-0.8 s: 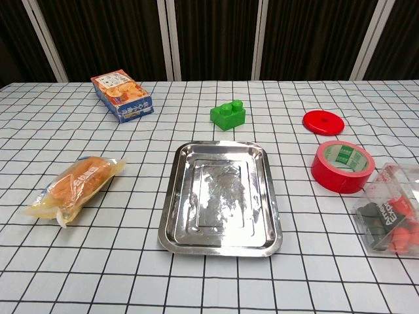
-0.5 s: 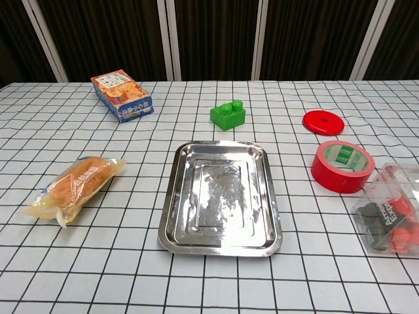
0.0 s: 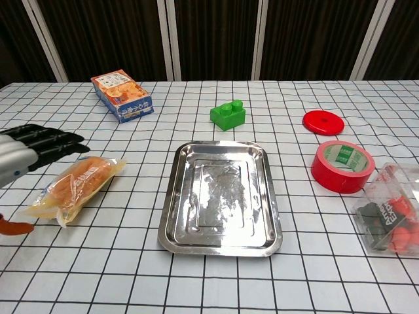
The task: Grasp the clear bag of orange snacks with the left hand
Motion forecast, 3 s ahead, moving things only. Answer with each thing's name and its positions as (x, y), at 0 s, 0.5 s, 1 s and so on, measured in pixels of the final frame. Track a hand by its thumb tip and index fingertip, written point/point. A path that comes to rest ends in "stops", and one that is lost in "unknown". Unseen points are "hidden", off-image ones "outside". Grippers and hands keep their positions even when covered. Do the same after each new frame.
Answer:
clear bag of orange snack bread: (77, 187) (77, 187) (76, 188) (66, 195) (73, 188) (135, 173) (198, 173)
left five-fingered robot hand: (33, 228)/(89, 149) (53, 225)/(105, 155) (67, 222)/(116, 164) (55, 226)/(104, 170) (59, 218)/(109, 164) (124, 202)/(167, 149) (194, 201)/(229, 151)

